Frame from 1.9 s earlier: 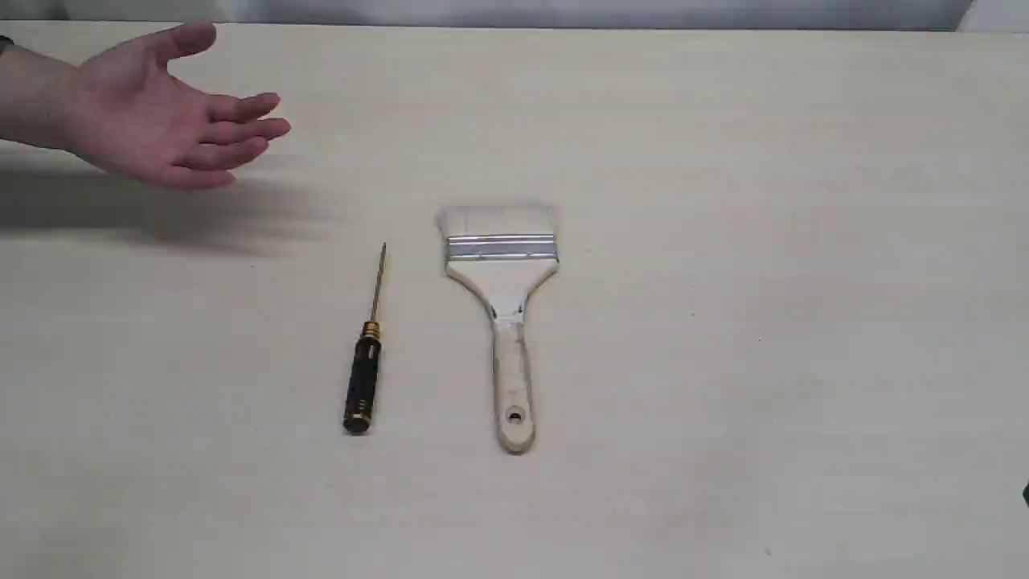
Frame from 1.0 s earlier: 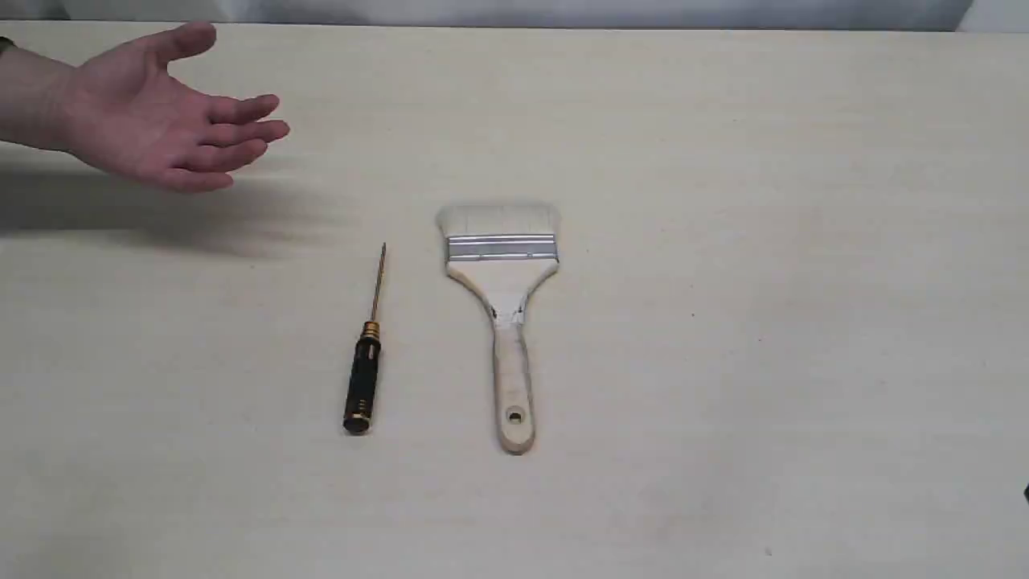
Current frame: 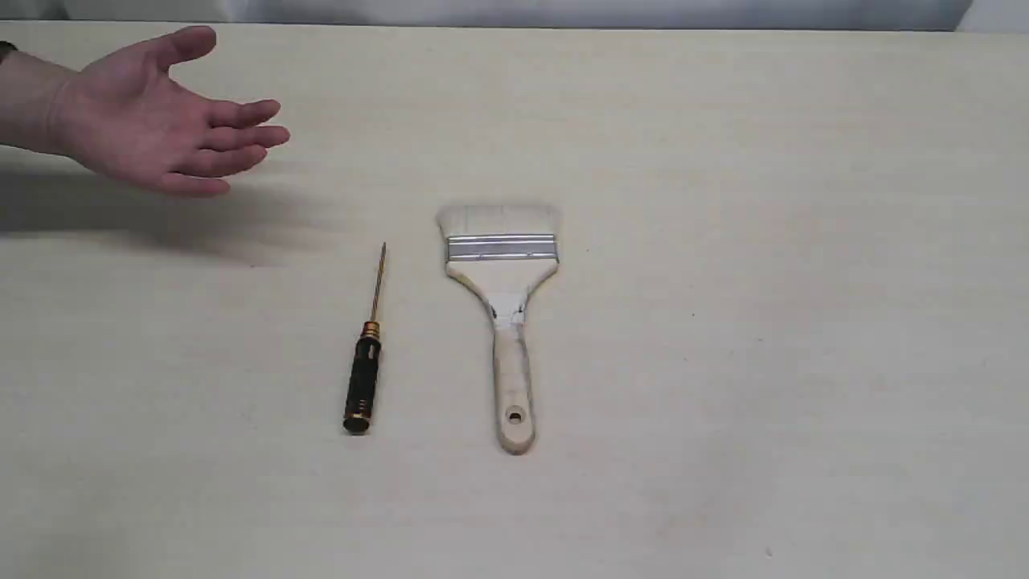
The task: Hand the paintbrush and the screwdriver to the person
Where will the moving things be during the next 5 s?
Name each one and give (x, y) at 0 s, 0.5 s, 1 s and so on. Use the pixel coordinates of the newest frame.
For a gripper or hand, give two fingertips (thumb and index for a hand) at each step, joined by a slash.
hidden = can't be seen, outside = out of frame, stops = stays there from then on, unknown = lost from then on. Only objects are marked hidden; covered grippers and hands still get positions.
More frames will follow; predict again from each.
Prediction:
wide wooden paintbrush: (506, 320) (506, 320) (506, 320) (506, 320) (506, 320) (506, 320) (506, 320) (506, 320) (502, 316) (494, 310) (486, 304)
human hand: (212, 35)/(278, 106) (212, 41)/(279, 114) (215, 48)/(282, 122) (219, 57)/(285, 131) (220, 68)/(286, 143) (219, 74)/(285, 150) (221, 77)/(286, 153) (222, 80)/(286, 156) (224, 88)/(287, 165) (228, 97)/(288, 177) (232, 106)/(289, 190)
robot's right gripper: outside outside outside outside outside (450, 146)/(535, 114) (441, 269)/(516, 248) (457, 330)/(527, 308) (463, 338)/(533, 319) (464, 324)/(505, 316) (470, 317)/(508, 306)

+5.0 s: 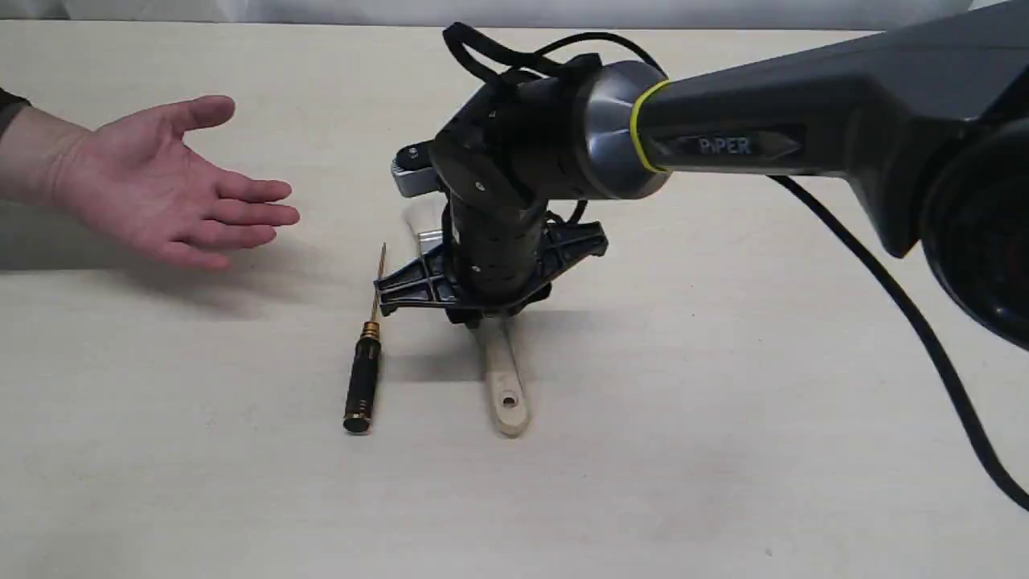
wide wooden paintbrush: (486, 304) (336, 119) (216, 101) hidden hidden hidden hidden hidden hidden hidden hidden
black and gold screwdriver: (368, 343) (368, 343) (368, 343) (368, 343) (368, 343) (368, 343) (368, 343) (368, 343) (364, 344) (343, 323) (249, 173)
human hand: (232, 106)/(289, 190) (243, 100)/(296, 185) (220, 103)/(300, 193) outside outside outside (13, 164)/(43, 225) (201, 57)/(251, 133) (240, 42)/(300, 126) (243, 35)/(301, 117) (245, 41)/(313, 128)
robot's right gripper: (470, 317)/(508, 306) (367, 152)/(415, 146) (119, 82)/(175, 75) (167, 217)/(239, 198) (134, 118)/(229, 100) (294, 212)/(378, 187) (328, 307)/(400, 280) (295, 377)/(380, 339) (324, 392)/(398, 359) (348, 381)/(374, 368) (247, 200)/(282, 189)

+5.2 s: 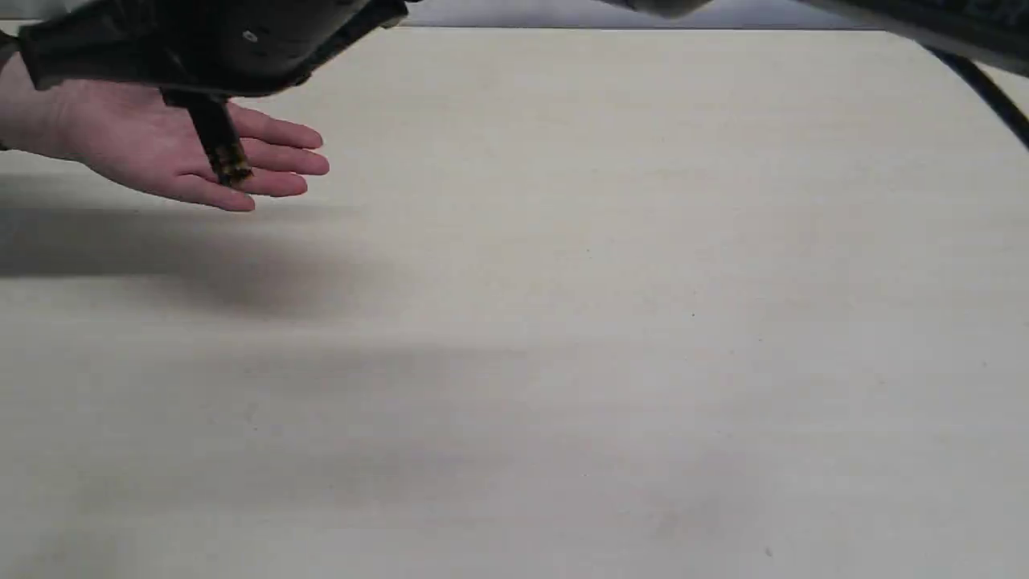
black and gold screwdriver: (193, 80) (168, 103) hidden hidden hidden hidden hidden hidden hidden hidden hidden
human hand: (244, 48)/(320, 140) (237, 78)/(311, 186) outside outside outside outside outside outside outside outside outside
robot's right gripper: (167, 93)/(207, 86) (142, 143)/(192, 128) (242, 167)/(260, 158) outside (489, 172)/(500, 165) (688, 449)/(696, 444) (795, 376)/(801, 371) (809, 268)/(816, 263) outside outside outside

